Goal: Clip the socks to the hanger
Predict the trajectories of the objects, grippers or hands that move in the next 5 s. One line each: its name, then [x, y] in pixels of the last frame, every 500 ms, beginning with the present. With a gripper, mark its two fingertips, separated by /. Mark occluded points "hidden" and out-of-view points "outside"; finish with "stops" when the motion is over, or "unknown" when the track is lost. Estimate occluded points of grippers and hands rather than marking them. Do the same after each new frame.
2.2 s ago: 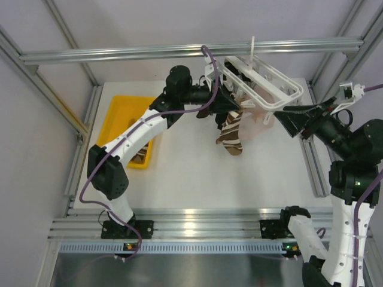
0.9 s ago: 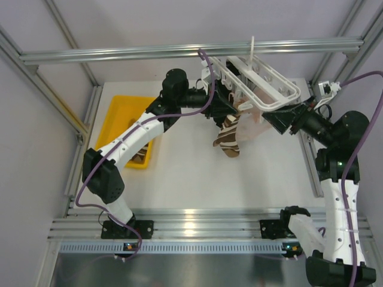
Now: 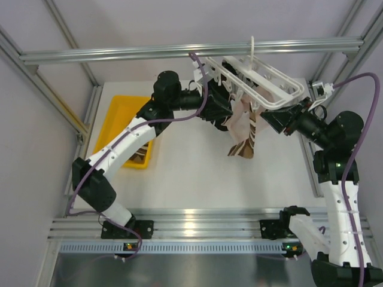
brown striped sock: [247, 138] [253, 136] [249, 137] [251, 136] [249, 137] [251, 136] [246, 135] [240, 134] stops
robot's left gripper: [231, 105]/[233, 112] [250, 118]/[254, 132] [258, 116]/[264, 129] [262, 114]/[269, 127] [265, 112]/[269, 119] [265, 113]/[268, 118] [262, 120]/[264, 124] [257, 120]/[259, 124] [256, 121]/[258, 125] [256, 121]/[258, 125] [249, 118]/[256, 136]

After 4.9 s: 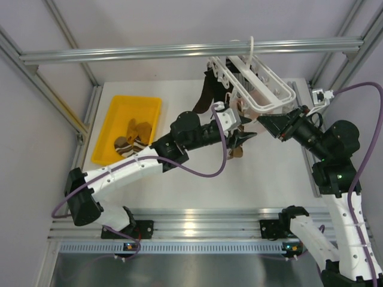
robot's left gripper: [251, 120]/[256, 133] [242, 117]/[249, 135] [250, 113]/[256, 125] [254, 119]/[255, 123] [251, 114]/[257, 127] [236, 114]/[244, 131] [248, 112]/[253, 125] [254, 116]/[256, 122] [256, 116]/[258, 121] stops

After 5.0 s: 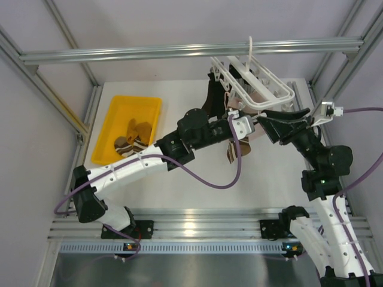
brown striped sock: [132, 148] [132, 148] [132, 148] [132, 148] [132, 148] [132, 148] [131, 147] [125, 137] [123, 145] [127, 139] [125, 150]
mustard sock: [132, 130] [132, 130] [132, 130] hidden hidden hidden hidden hidden hidden [130, 123] hidden
mustard sock: [144, 132] [144, 132] [144, 132] [144, 132] [144, 132] [144, 132] [143, 131] [140, 126] [139, 131] [142, 121] [142, 120]
robot's left gripper: [258, 116]/[259, 120] [260, 117]/[261, 121] [240, 111]/[248, 129] [150, 118]/[162, 124] [125, 140]/[133, 143] [134, 147]/[142, 148] [138, 146]/[140, 147] [131, 133]/[131, 133] [131, 154]/[131, 154] [132, 130]/[132, 130] [122, 155]/[123, 156]
robot's right gripper: [259, 115]/[263, 110] [259, 113]/[260, 111] [259, 113]/[259, 113] [257, 114]/[258, 114] [255, 117]/[256, 117] stops

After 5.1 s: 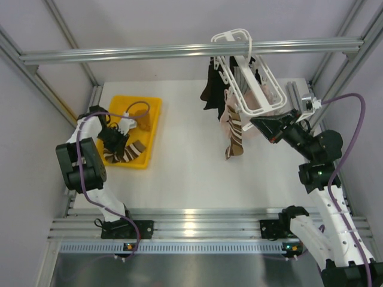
brown striped sock: [124, 152] [126, 151] [126, 151] [125, 147] [138, 139] [178, 140] [213, 151] [219, 148] [221, 145] [224, 145] [225, 144]
robot's left gripper: [121, 154]/[123, 156] [128, 143]/[132, 148] [136, 144]/[141, 151] [138, 148]/[138, 148] [135, 127]/[135, 127] [185, 126]/[185, 126] [216, 134]/[216, 134] [224, 130]/[224, 130] [229, 129]/[229, 129] [235, 128]/[235, 128] [237, 130]/[237, 130]

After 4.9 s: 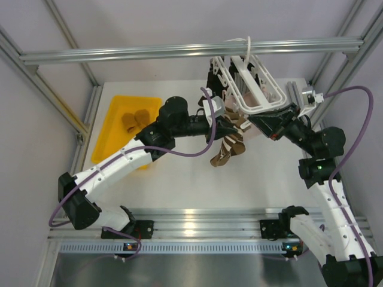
white clip hanger: [248, 78] [246, 79] [244, 80] [242, 81] [240, 80] [239, 80] [239, 80] [239, 80] [242, 77] [249, 77] [257, 76]
brown striped sock: [235, 133] [230, 133] [224, 133] [218, 132] [210, 129] [213, 131] [211, 128] [215, 131] [211, 131] [215, 129] [216, 123]
brown striped sock: [227, 145] [217, 139] [207, 132] [198, 127] [193, 128] [192, 127] [200, 131] [209, 135] [205, 130] [209, 129] [211, 123]
robot's left gripper: [237, 130]/[237, 130] [237, 129]/[237, 129] [216, 115]/[216, 115] [200, 113]/[200, 113] [197, 112]/[197, 112] [197, 112]/[197, 112] [195, 112]/[198, 115] [198, 110]/[202, 119] [231, 126]/[236, 137] [231, 115]/[238, 126] [228, 116]/[235, 130]
robot's right gripper: [249, 115]/[250, 114] [247, 123]/[252, 116] [252, 148]/[258, 137] [252, 134]/[259, 125] [246, 117]/[252, 108] [237, 117]/[241, 108] [236, 113]/[237, 112] [235, 113]/[236, 111] [236, 113]/[237, 112] [238, 113]/[239, 112] [240, 111]/[242, 112]

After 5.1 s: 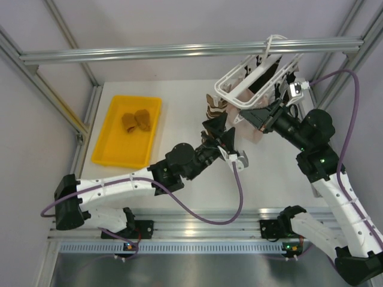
robot's left gripper: [227, 114]/[234, 127] [235, 116]/[240, 128] [238, 118]/[241, 124] [239, 116]/[241, 120] [236, 119]/[238, 122] [225, 113]/[227, 117] [226, 116]/[228, 119] [228, 118]/[230, 121] [229, 118]/[231, 121] [216, 118]/[225, 132] [139, 116]/[148, 118]
robot's right gripper: [241, 111]/[242, 111] [242, 111]/[243, 111] [242, 111]/[243, 111] [242, 111]/[243, 111] [237, 114]/[245, 114] [238, 118]/[246, 112] [234, 114]/[239, 109] [233, 111]/[237, 108] [234, 113]/[234, 112] stops

